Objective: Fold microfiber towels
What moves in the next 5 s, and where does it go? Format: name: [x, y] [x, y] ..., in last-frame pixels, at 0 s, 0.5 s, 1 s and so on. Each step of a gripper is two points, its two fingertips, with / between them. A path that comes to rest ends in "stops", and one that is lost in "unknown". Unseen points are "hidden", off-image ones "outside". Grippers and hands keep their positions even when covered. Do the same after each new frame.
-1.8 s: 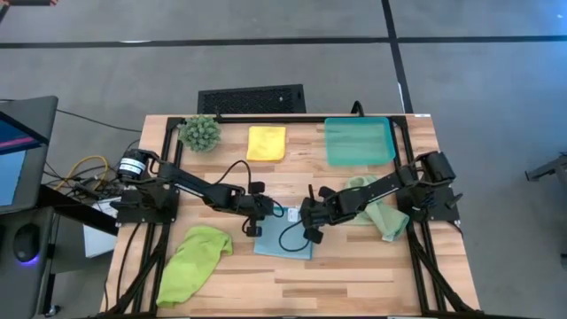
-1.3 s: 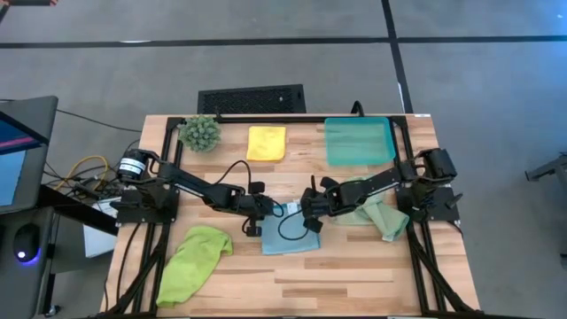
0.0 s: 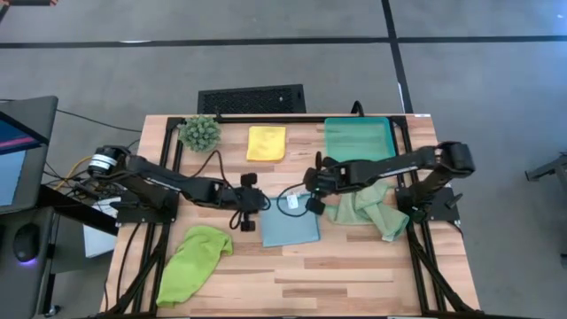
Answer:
blue towel: [290, 221] [290, 221] [290, 221] [289, 220] [286, 214] [281, 200] [277, 183] [274, 155] [267, 141] stops
robot's left gripper: [268, 204]/[268, 204] [265, 201]/[265, 202] [267, 195]/[270, 207] [266, 199]/[268, 207] [265, 203]/[266, 207] [265, 203]/[265, 203] [258, 170]/[258, 170] [256, 141]/[256, 141] [249, 125]/[249, 125] [249, 125]/[249, 125] [245, 125]/[247, 129]
robot's right gripper: [311, 187]/[311, 186] [313, 200]/[314, 197] [307, 193]/[309, 184] [305, 200]/[306, 188] [305, 208]/[305, 200] [304, 199]/[304, 199] [288, 159]/[288, 159] [288, 135]/[288, 135] [281, 128]/[281, 128] [284, 122]/[284, 121] [284, 123]/[287, 119]

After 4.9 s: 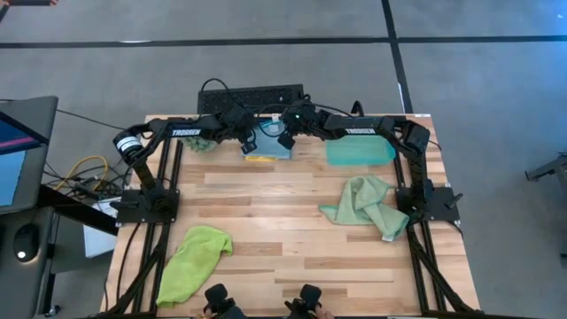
blue towel: [267, 138] [267, 138] [268, 138] [268, 137] [268, 137] [268, 141] [266, 159] [268, 183] [267, 188] stops
yellow towel: [266, 144] [266, 144] [266, 144] [266, 144] [266, 144] [266, 147] [264, 166] [265, 191] [265, 197] stops
teal plastic tray: [359, 141] [359, 141] [359, 141] [359, 141] [359, 141] [359, 141] [359, 141] [359, 141] [359, 141] [349, 148] [346, 149]
robot's left gripper: [247, 127]/[248, 129] [241, 116]/[246, 126] [256, 144]/[257, 152] [255, 148]/[255, 154] [248, 148]/[249, 156] [250, 151]/[250, 152] [245, 168]/[245, 168] [246, 201]/[246, 201] stops
robot's right gripper: [284, 123]/[286, 120] [293, 119]/[299, 110] [286, 155]/[288, 147] [287, 157]/[288, 151] [287, 161]/[289, 153] [287, 162]/[289, 156] [300, 155]/[300, 154] [334, 138]/[334, 138] [337, 149]/[337, 149] [320, 161]/[320, 161] [314, 156]/[314, 156]

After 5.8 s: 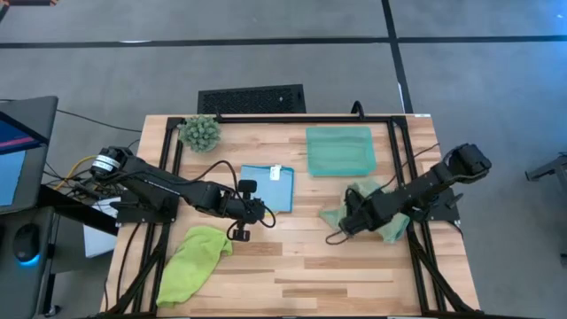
blue towel: [267, 188] [267, 188] [267, 188] [267, 188] [265, 188] [264, 189] [264, 188] [270, 180] [278, 184] [289, 246] [282, 258]
pale green towel: [367, 211] [369, 245] [374, 262] stops
robot's left gripper: [259, 212]/[259, 212] [257, 215]/[257, 215] [234, 207]/[233, 211] [240, 204]/[237, 212] [239, 206]/[238, 210] [239, 208]/[239, 208] [239, 207]/[239, 208] [244, 185]/[244, 185] [252, 165]/[252, 165] [259, 239]/[259, 239] [252, 235]/[252, 235]
robot's right gripper: [356, 212]/[356, 212] [364, 262]/[364, 262] [333, 228]/[334, 226] [289, 222]/[290, 210] [283, 222]/[284, 211] [283, 214]/[285, 205] [287, 208]/[288, 207] [290, 187]/[290, 187] [303, 164]/[303, 164] [317, 239]/[317, 239] [304, 231]/[304, 231]

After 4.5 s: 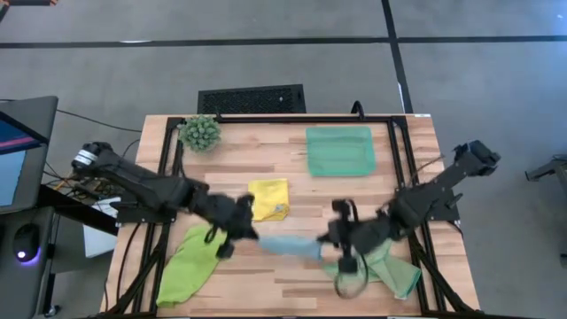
blue towel: [289, 246] [282, 258] [282, 235] [286, 245] [293, 256] [294, 260] [283, 229] [279, 226] [277, 230] [279, 232] [283, 235]
robot's left gripper: [259, 239]/[259, 239] [252, 235]/[252, 235] [249, 227]/[249, 227] [256, 244]/[256, 244] [264, 263]/[264, 263] [269, 269]/[269, 269] [260, 227]/[260, 227] [253, 223]/[253, 223] [253, 239]/[253, 239] [255, 246]/[255, 246] [260, 253]/[260, 253]
robot's right gripper: [317, 239]/[317, 239] [304, 231]/[304, 231] [300, 213]/[300, 213] [308, 234]/[308, 234] [316, 249]/[316, 249] [318, 255]/[318, 255] [306, 229]/[306, 229] [297, 223]/[297, 223] [299, 217]/[299, 217] [302, 218]/[302, 218] [305, 222]/[305, 222]

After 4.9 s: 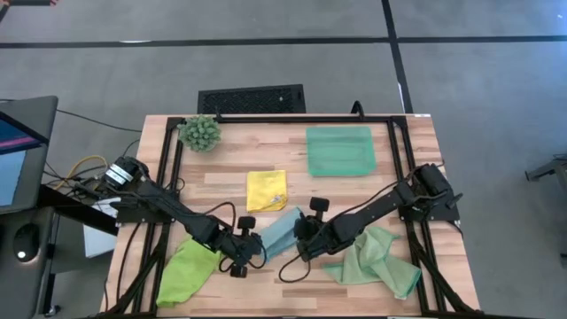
blue towel: [282, 234] [286, 239] [286, 241] [286, 242] [287, 241] [289, 235] [288, 233] [289, 233] [291, 232] stops
robot's left gripper: [259, 252]/[259, 252] [263, 259]/[263, 259] [263, 262]/[262, 264] [266, 247]/[265, 255] [263, 256]/[263, 256] [266, 250]/[266, 250] [265, 246]/[265, 246] [262, 251]/[262, 251] [262, 250]/[262, 250] [264, 241]/[264, 241] [264, 241]/[264, 241]
robot's right gripper: [302, 220]/[302, 220] [310, 228]/[310, 228] [315, 234]/[315, 229] [302, 239]/[302, 234] [301, 222]/[301, 222] [300, 208]/[300, 208] [303, 216]/[303, 216] [290, 239]/[290, 239] [266, 255]/[266, 255] [270, 257]/[270, 257] [269, 246]/[269, 246]

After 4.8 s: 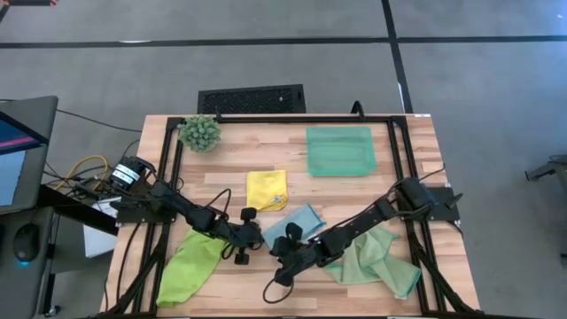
yellow towel: [267, 191] [267, 191] [267, 191] [267, 191] [267, 191] [267, 191] [267, 191] [267, 192] [268, 200] [267, 206] [265, 200]
robot's left gripper: [264, 241]/[264, 241] [265, 239]/[265, 239] [267, 233]/[267, 233] [272, 240]/[272, 240] [278, 250]/[278, 250] [259, 195]/[259, 196] [250, 161]/[254, 170] [249, 170]/[255, 179] [252, 196]/[252, 197] [250, 193]/[250, 193] [249, 187]/[249, 188]
robot's right gripper: [269, 253]/[269, 253] [272, 249]/[272, 249] [271, 247]/[271, 247] [317, 235]/[317, 235] [327, 237]/[327, 236] [313, 221]/[314, 219] [310, 218]/[311, 216] [313, 206]/[314, 204] [288, 203]/[288, 202] [275, 211]/[275, 211] [278, 211]/[278, 211]

